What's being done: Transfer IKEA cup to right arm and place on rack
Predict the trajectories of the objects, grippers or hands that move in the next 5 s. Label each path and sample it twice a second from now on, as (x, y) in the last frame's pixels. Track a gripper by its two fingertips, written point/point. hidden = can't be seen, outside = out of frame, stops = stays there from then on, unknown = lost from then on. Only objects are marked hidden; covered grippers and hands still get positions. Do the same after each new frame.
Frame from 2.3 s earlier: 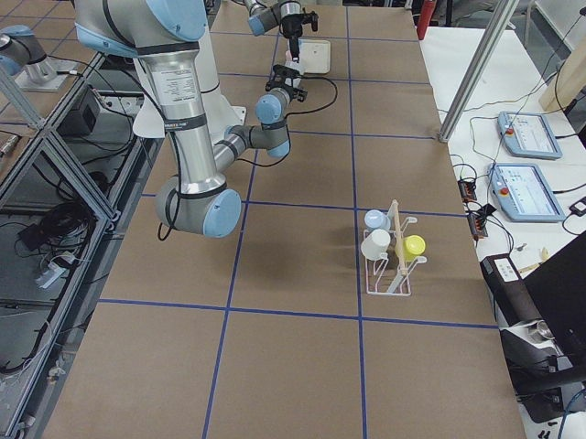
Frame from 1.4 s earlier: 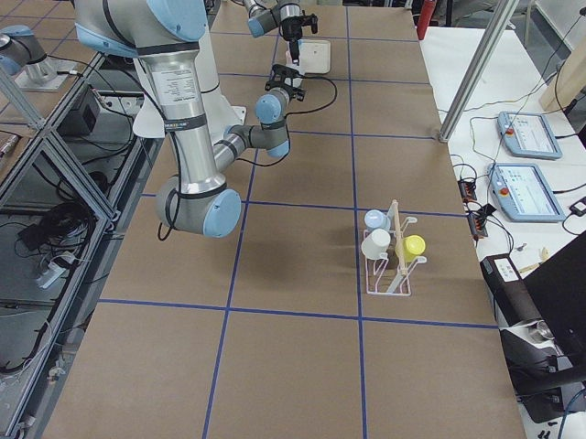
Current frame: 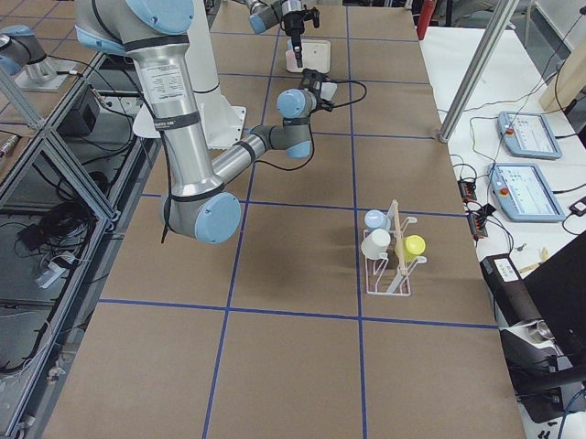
grey cup: (327, 91) (366, 108) (388, 153) (409, 202) (424, 238) (427, 249) (427, 254) (426, 258) (424, 259) stops
robot's left gripper: (302, 67)/(300, 59) (305, 68)/(303, 62) (311, 68)/(309, 67) stops
robot's right gripper: (313, 97)/(328, 102) (348, 117)/(365, 123) (376, 160)/(397, 162) (398, 224)/(421, 217) (419, 250)/(440, 236) (424, 261)/(440, 245) (425, 267)/(439, 251) (426, 268)/(440, 252) (424, 268)/(438, 253) stops

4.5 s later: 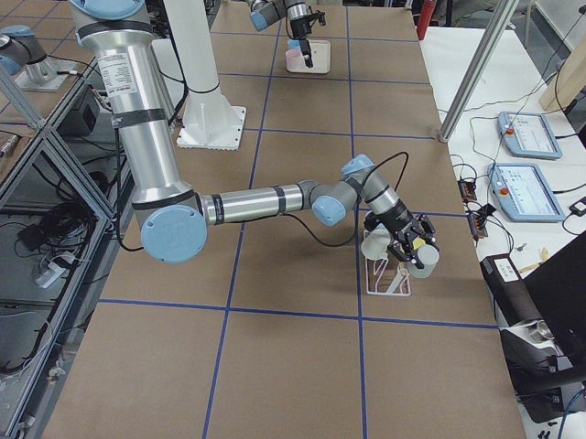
robot's left gripper: (312, 67)/(310, 66) (312, 67)/(310, 66) (312, 67)/(310, 66) (312, 67)/(310, 65) (312, 67)/(310, 65) (312, 67)/(310, 65) (312, 67)/(310, 65) (312, 67)/(310, 65) (312, 67)/(310, 65) (312, 66)/(309, 64) (311, 53)/(307, 54)
robot's right gripper: (423, 268)/(436, 253) (422, 267)/(434, 252) (421, 268)/(433, 253) (420, 268)/(433, 254) (421, 267)/(434, 253) (421, 267)/(434, 252) (420, 268)/(434, 253) (420, 268)/(434, 253) (416, 267)/(436, 246) (419, 251)/(439, 228) (407, 234)/(431, 212)

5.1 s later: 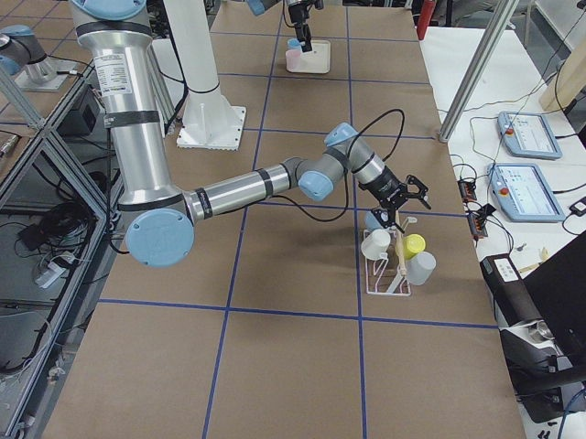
light blue cup: (294, 48) (294, 48) (294, 48) (294, 48) (294, 48) (294, 48) (294, 48) (294, 48) (294, 47) (300, 38) (305, 30)
robot's left gripper: (312, 50)/(307, 51) (320, 30)/(313, 36) (322, 16)/(314, 24) (317, 16)/(309, 24) (313, 26)/(306, 34) (302, 34)/(294, 41) (297, 30)/(290, 37) (302, 39)/(295, 45) (302, 40)/(297, 46) (304, 39)/(303, 39) (312, 23)/(312, 23)
robot's right gripper: (404, 231)/(428, 209) (372, 199)/(400, 188) (345, 164)/(371, 166) (326, 147)/(348, 155) (321, 145)/(343, 154) (321, 145)/(343, 154) stops

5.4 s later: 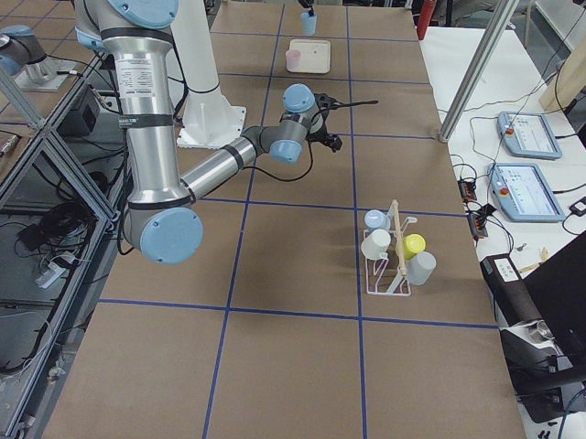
light blue cup: (309, 24) (311, 19) (309, 24) (305, 38) (300, 51) (294, 57) (288, 64) (287, 68) stops
robot's left gripper: (313, 15)/(313, 15) (315, 12)/(314, 12) (312, 17)/(312, 17) (307, 35)/(307, 34) (305, 48)/(305, 48) (299, 55)/(299, 55) (291, 63)/(291, 63) (289, 69)/(289, 69) stops
robot's right gripper: (312, 142)/(334, 149) (300, 127)/(321, 134) (293, 107)/(314, 113) (286, 91)/(306, 96) (280, 85)/(300, 90) (278, 83)/(298, 88) (277, 82)/(297, 87) (276, 82)/(296, 87) (276, 81)/(295, 86) stops

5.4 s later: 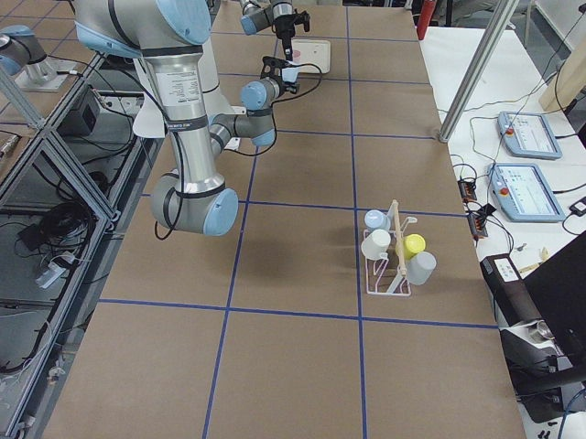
light blue cup: (288, 73) (307, 89) (326, 104) (344, 119) (354, 165) (363, 214) (371, 237) (378, 247) (383, 253) stops
robot's left gripper: (293, 69)/(291, 62) (307, 62)/(303, 58) (314, 52)/(308, 51) (316, 44)/(309, 44) (323, 29)/(314, 32) stops
robot's right gripper: (281, 80)/(296, 84) (298, 83)/(313, 87) (322, 99)/(337, 102) (343, 131)/(362, 132) (349, 191)/(371, 186) (356, 234)/(379, 226) (366, 253)/(387, 244) (376, 263)/(395, 253) stops

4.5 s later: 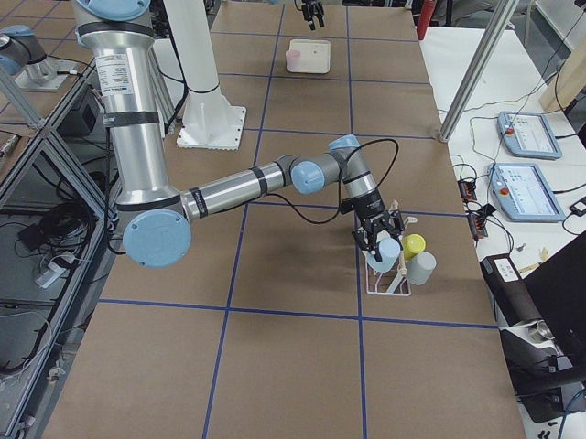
robot's left gripper: (324, 27)/(315, 30) (324, 28)/(315, 31) (324, 28)/(315, 31) (324, 28)/(315, 31) (324, 27)/(315, 30) (323, 27)/(315, 30) (323, 25)/(315, 29) (320, 24)/(314, 30) (312, 35)/(307, 43) (303, 45)/(298, 53) (300, 51)/(299, 53)
robot's right gripper: (380, 262)/(399, 252) (379, 262)/(397, 252) (378, 264)/(397, 254) (379, 269)/(403, 254) (385, 248)/(408, 230) (376, 223)/(401, 206) (354, 194)/(382, 187) (330, 164)/(355, 171) (326, 158)/(350, 167) stops

